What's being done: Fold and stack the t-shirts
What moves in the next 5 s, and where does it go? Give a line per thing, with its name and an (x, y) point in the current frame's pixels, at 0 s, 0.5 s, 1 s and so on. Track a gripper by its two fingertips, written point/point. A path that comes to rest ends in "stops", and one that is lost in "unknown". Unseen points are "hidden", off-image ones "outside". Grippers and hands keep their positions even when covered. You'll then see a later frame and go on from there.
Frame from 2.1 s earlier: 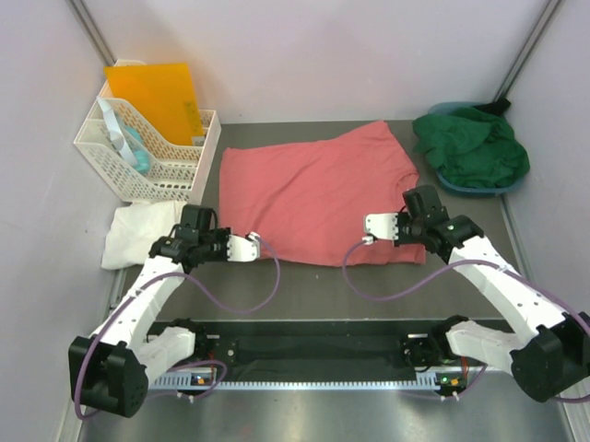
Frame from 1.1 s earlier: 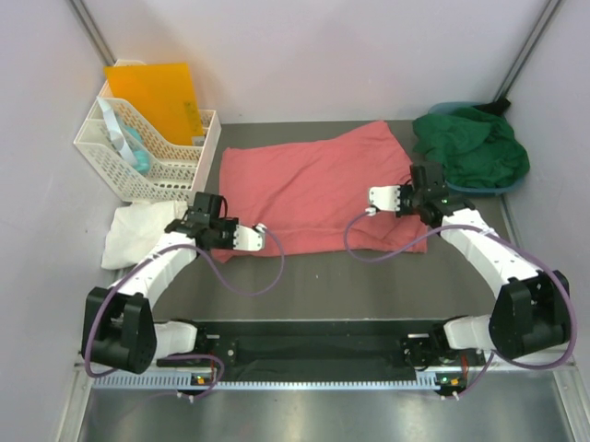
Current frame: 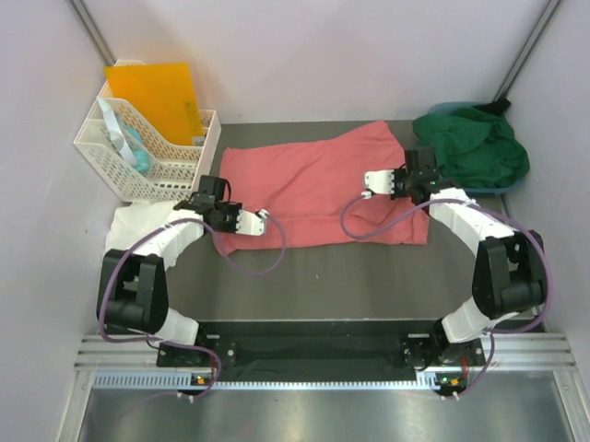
robot's left gripper: (226, 219)/(226, 219) (227, 214)/(227, 214) (228, 210)/(228, 210) (228, 208)/(228, 208) (223, 201)/(222, 222) (218, 200)/(218, 231) (225, 235)/(220, 265) (225, 239)/(222, 259) (225, 236)/(223, 255) (227, 235)/(224, 254) (225, 240)/(225, 240)
robot's right gripper: (411, 177)/(411, 176) (409, 171)/(409, 171) (407, 169)/(407, 168) (405, 166)/(405, 165) (410, 158)/(412, 147) (410, 202)/(412, 192) (411, 233)/(412, 225) (408, 232)/(409, 225) (408, 234)/(409, 226) (406, 242)/(407, 232) (406, 233)/(406, 233)

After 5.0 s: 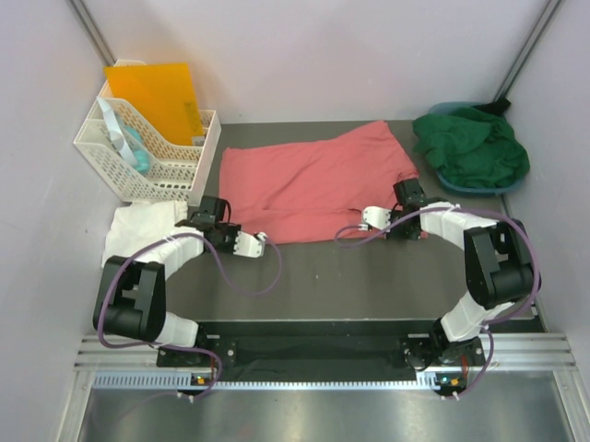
robot's left gripper: (225, 240)/(225, 240) (221, 241)/(221, 241) (220, 229)/(212, 253) (220, 206)/(219, 230) (222, 195)/(224, 216) (223, 194)/(226, 215) (225, 196)/(227, 216) (226, 197)/(228, 217) (228, 199)/(230, 219) (226, 194)/(229, 220) (230, 195)/(231, 224)
robot's right gripper: (407, 233)/(407, 232) (416, 231)/(416, 231) (419, 240)/(419, 228) (402, 204)/(403, 194) (375, 218)/(375, 212) (373, 215)/(373, 214) (366, 203)/(366, 202) (360, 192)/(360, 191) (349, 184)/(348, 177) (356, 192)/(356, 181) (376, 190)/(380, 180)

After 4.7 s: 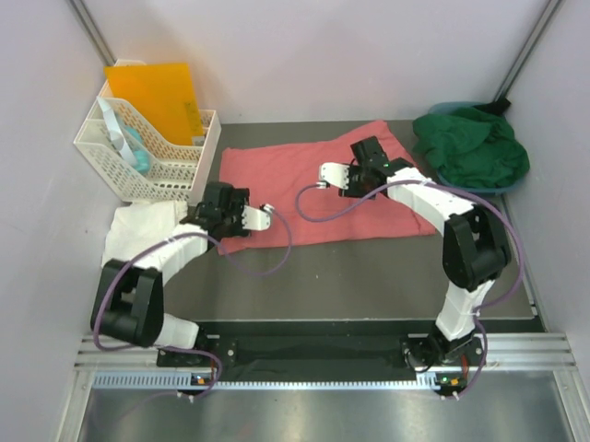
coral pink t-shirt: (324, 190) (324, 190) (324, 190) (324, 190) (324, 190) (324, 190) (325, 204) (327, 219) (327, 227) stops
robot's left gripper: (227, 194)/(228, 221) (231, 161)/(240, 188) (234, 170)/(247, 195) (240, 219)/(238, 249) (248, 224)/(243, 253) (248, 218)/(244, 246) (242, 243)/(242, 243) (234, 267)/(234, 267) (232, 267)/(223, 294) (241, 189)/(244, 218) (237, 159)/(246, 183)
robot's right gripper: (363, 192)/(364, 181) (371, 156)/(378, 145) (380, 184)/(386, 176) (399, 214)/(402, 199) (393, 237)/(392, 222) (393, 237)/(391, 221) (392, 228)/(392, 227) (401, 267)/(401, 267) (401, 279)/(396, 261) (375, 180)/(383, 166) (381, 150)/(392, 143)

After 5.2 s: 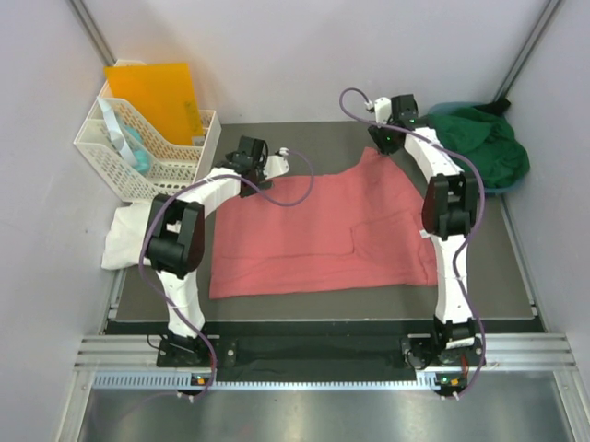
robot's left gripper: (235, 162)/(244, 186) (236, 166)/(244, 190) (238, 169)/(245, 192) (238, 167)/(245, 191) (235, 170)/(242, 194) (234, 177)/(241, 201) (229, 152)/(237, 176) (228, 176)/(226, 197) (227, 174)/(224, 195) stops
robot's right gripper: (380, 153)/(390, 147) (380, 156)/(390, 151) (375, 145)/(386, 139) (371, 156)/(382, 151) (374, 155)/(374, 155) (374, 156)/(374, 156) (376, 158)/(377, 158) stops

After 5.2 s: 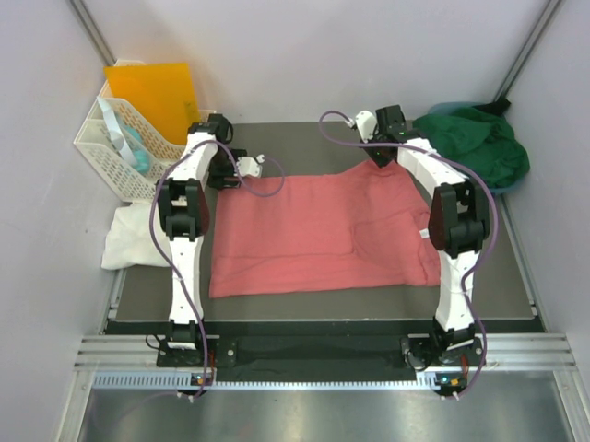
coral pink t-shirt: (326, 230) (326, 230) (326, 229) (325, 228) (324, 227) (321, 231) (320, 241) (321, 249) stops
robot's left gripper: (225, 171)/(221, 190) (223, 184)/(222, 187) (222, 186)/(222, 186) (223, 180)/(223, 180) (217, 177)/(217, 177) (208, 184)/(208, 184) (203, 198)/(203, 198) (200, 230)/(200, 230) (201, 237)/(201, 237) (200, 248)/(197, 259) (204, 213)/(205, 225)
robot's right gripper: (376, 161)/(377, 161) (376, 161)/(376, 161) (378, 160)/(378, 160) (380, 155)/(380, 155) (385, 149)/(385, 149) (390, 161)/(391, 161) (404, 207)/(404, 207) (409, 219)/(409, 219) (412, 243)/(412, 243) (411, 256)/(413, 247) (393, 240)/(395, 233)

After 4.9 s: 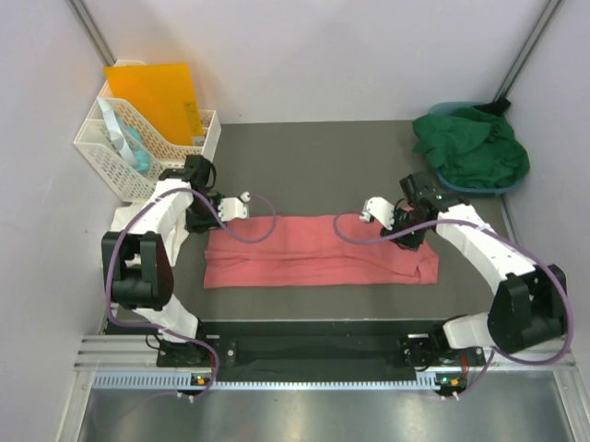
robot's left gripper: (202, 221)/(202, 233) (220, 214)/(221, 225) (221, 215)/(223, 225) (230, 218)/(230, 227) (231, 218)/(231, 227) (234, 219)/(234, 228) (237, 220)/(238, 229) (238, 220)/(238, 229) (239, 219)/(239, 228) (241, 215)/(241, 224) (244, 213)/(243, 222)
robot's right gripper: (401, 248)/(403, 239) (372, 225)/(374, 220) (365, 232)/(366, 228) (363, 238)/(364, 235) (362, 238)/(362, 238) (363, 238)/(363, 237) (364, 237)/(365, 231) (364, 236)/(364, 236) (365, 234)/(365, 234) (358, 267)/(358, 267) (365, 290)/(364, 283)

